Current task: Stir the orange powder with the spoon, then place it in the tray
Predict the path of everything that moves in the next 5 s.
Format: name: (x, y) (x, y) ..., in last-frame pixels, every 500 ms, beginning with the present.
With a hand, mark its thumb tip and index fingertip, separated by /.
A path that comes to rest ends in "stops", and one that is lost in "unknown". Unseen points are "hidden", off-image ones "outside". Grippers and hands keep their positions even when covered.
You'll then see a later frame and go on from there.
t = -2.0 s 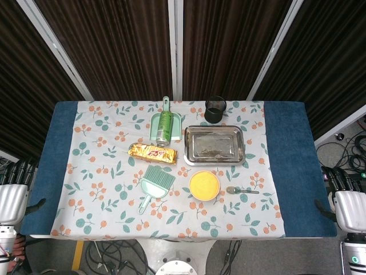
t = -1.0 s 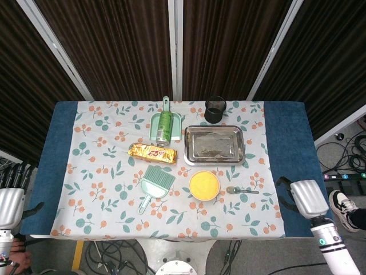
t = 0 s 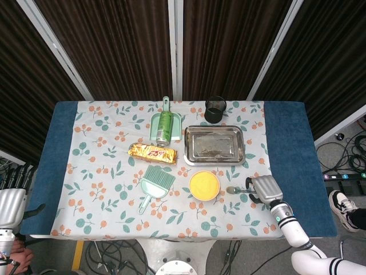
metal spoon: (241, 191) (241, 191) (241, 191) (239, 187) (235, 178) (215, 180) (208, 181) (207, 182) (207, 182) (209, 182) (211, 177)
right robot hand: (249, 195)/(247, 188) (248, 195)/(246, 189) (248, 194)/(246, 190) (246, 189)/(244, 185) (241, 178)/(239, 174) (221, 179)/(219, 175) (217, 184)/(210, 173) (214, 184)/(208, 176) (212, 183)/(209, 178) (213, 181)/(210, 177) (216, 175)/(212, 172)

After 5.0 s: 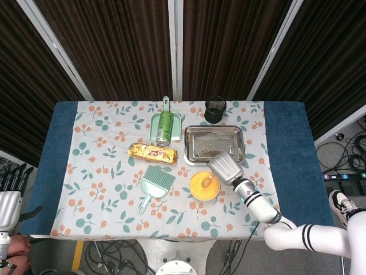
metal spoon: (211, 177) (208, 175) (205, 178) (206, 177) (202, 182) (207, 178) (209, 178) (207, 179) (204, 181) (206, 176) (203, 179)
right robot hand: (216, 175)/(212, 172) (211, 172)/(206, 169) (207, 175)/(202, 173) (208, 174)/(203, 172) (203, 178)/(198, 176) (210, 174)/(205, 172) (211, 174)/(205, 171) (208, 175)/(202, 172) (206, 177)/(200, 174) (208, 172)/(203, 169) (204, 175)/(200, 172)

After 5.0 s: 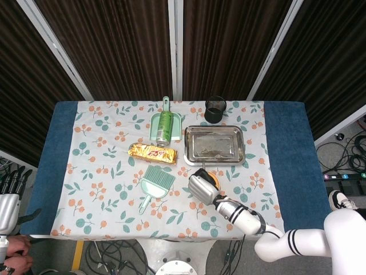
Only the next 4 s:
metal spoon: (202, 179) (200, 176) (205, 174) (208, 173) (207, 172) (211, 158) (220, 151) stops
right robot hand: (204, 175)/(200, 172) (202, 174)/(197, 171) (207, 172)/(202, 168) (210, 171)/(206, 167) (209, 170)/(204, 167) (216, 155)/(212, 151) (225, 154)/(221, 147) (232, 153)/(228, 135) (264, 168)/(264, 142)

